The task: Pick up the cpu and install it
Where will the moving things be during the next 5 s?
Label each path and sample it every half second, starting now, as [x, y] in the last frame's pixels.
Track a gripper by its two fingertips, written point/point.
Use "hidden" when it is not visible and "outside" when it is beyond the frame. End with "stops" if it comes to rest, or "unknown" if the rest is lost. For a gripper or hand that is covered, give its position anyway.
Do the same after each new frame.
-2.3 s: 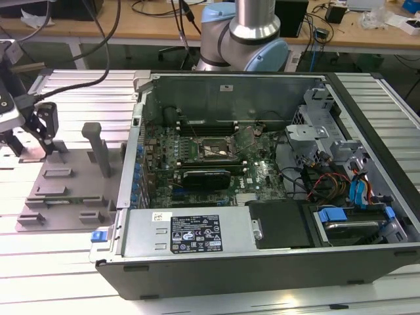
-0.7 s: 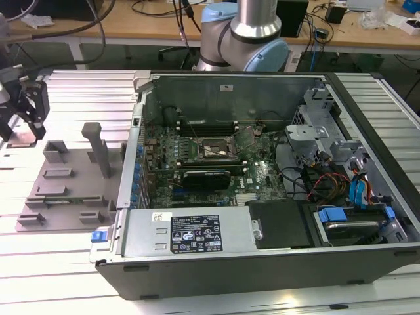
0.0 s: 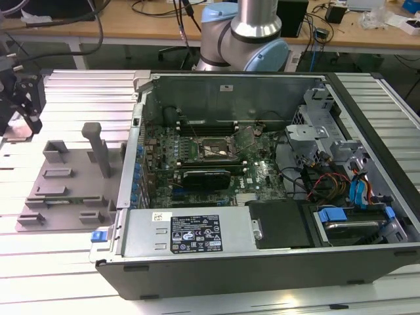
square silver CPU: [17, 133] [14, 129] [12, 125] [10, 121] [7, 118] [5, 114] [3, 110] [2, 107] [1, 104] [0, 102] hidden
gripper: [43, 137]/[14, 138] [40, 133]/[12, 135] [38, 130]/[9, 131] [36, 126]/[7, 127] [35, 123]/[4, 124] [33, 119]/[2, 121] [31, 117]/[0, 118] [29, 114]/outside [28, 111]/outside [27, 109]/outside [19, 95]/outside

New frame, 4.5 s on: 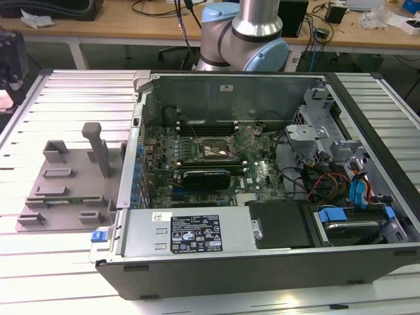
square silver CPU: [0, 102] hidden hidden hidden hidden hidden hidden [0, 76] [2, 77] [7, 77] [14, 79]
gripper: [27, 109]/outside [19, 95]/outside [17, 92]/outside [15, 89]/outside [14, 87]/outside [14, 87]/outside [17, 87]/outside [23, 87]/outside [31, 87]/outside [38, 88]/[4, 89] [45, 89]/[11, 89]

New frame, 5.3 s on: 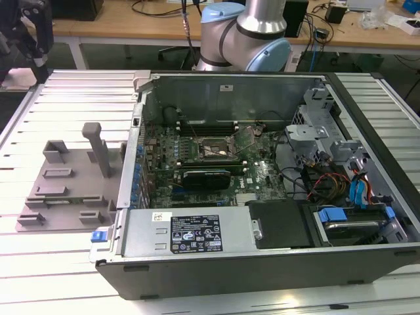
square silver CPU: [18, 80] [29, 84] [41, 86] [55, 87] [67, 88] [74, 88] [81, 88] [88, 89] [96, 89] [105, 89] [114, 90]
gripper: [48, 89]/[15, 90] [58, 93]/[26, 94] [71, 95]/[39, 96] [83, 96]/[52, 97] [93, 97]/[62, 98] [100, 97]/[70, 98] [107, 97]/[77, 98] [112, 97]/[82, 98] [119, 98]/[90, 99] [128, 98]/[99, 100] [136, 99]/[107, 100]

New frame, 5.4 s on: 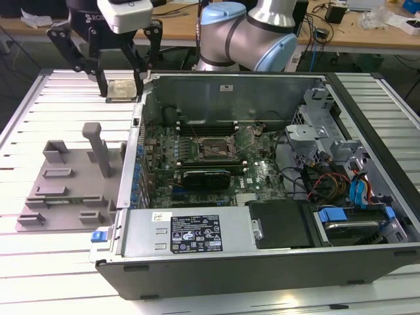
square silver CPU: [121, 91] [128, 92] [136, 93] [146, 94] [154, 95] [160, 95] [168, 96] [177, 97] [184, 98] [192, 100] [198, 101]
gripper: [143, 100]/[114, 101] [149, 100]/[120, 102] [156, 101]/[128, 102] [164, 102]/[137, 103] [171, 102]/[144, 104] [177, 103]/[150, 104] [183, 103]/[156, 105] [192, 104]/[165, 106] [198, 104]/[172, 106] [204, 106]/[178, 107] [212, 107]/[187, 108]

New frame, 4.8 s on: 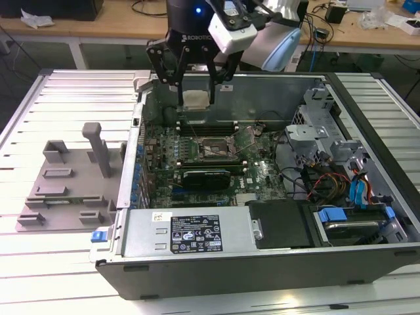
square silver CPU: [196, 100] [203, 102] [209, 104] [214, 106] [219, 108] [221, 112] [223, 115] stops
gripper: [209, 107]/[183, 108] [215, 108]/[191, 109] [221, 109]/[197, 110] [226, 111]/[202, 112] [230, 113]/[207, 114] [231, 117]/[208, 118] [233, 119]/[210, 120] [234, 120]/[212, 121] stops

